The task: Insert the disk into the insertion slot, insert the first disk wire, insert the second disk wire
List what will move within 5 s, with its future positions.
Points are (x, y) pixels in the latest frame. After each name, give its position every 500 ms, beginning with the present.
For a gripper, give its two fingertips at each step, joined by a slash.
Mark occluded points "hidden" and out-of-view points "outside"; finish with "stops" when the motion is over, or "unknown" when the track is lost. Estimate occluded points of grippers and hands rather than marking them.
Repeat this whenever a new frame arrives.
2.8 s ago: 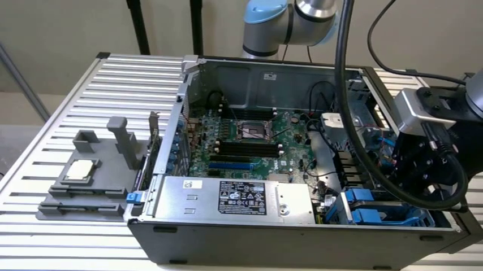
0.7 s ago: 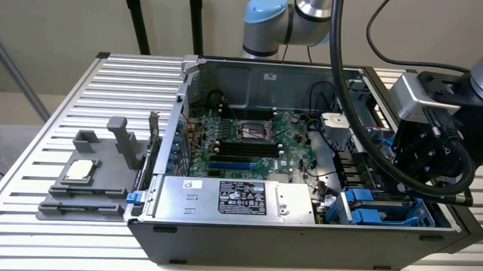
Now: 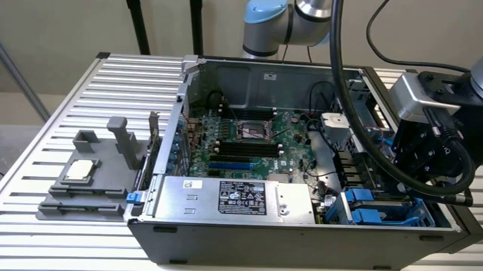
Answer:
gripper: (378, 136)/(381, 143) (382, 132)/(385, 140) (393, 123)/(397, 130) (390, 119)/(394, 127) (387, 119)/(391, 126) (386, 121)/(390, 128) (384, 121)/(388, 128) (384, 122)/(388, 129) stops

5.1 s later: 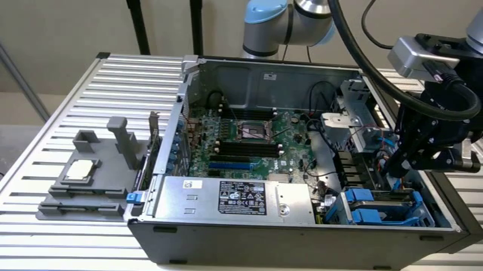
gripper: (383, 126)/(385, 129) (380, 128)/(382, 131) (381, 131)/(383, 134) (383, 134)/(385, 137) (380, 137)/(381, 140) (378, 137)/(379, 140) (377, 138)/(379, 141) (375, 139)/(376, 142) stops

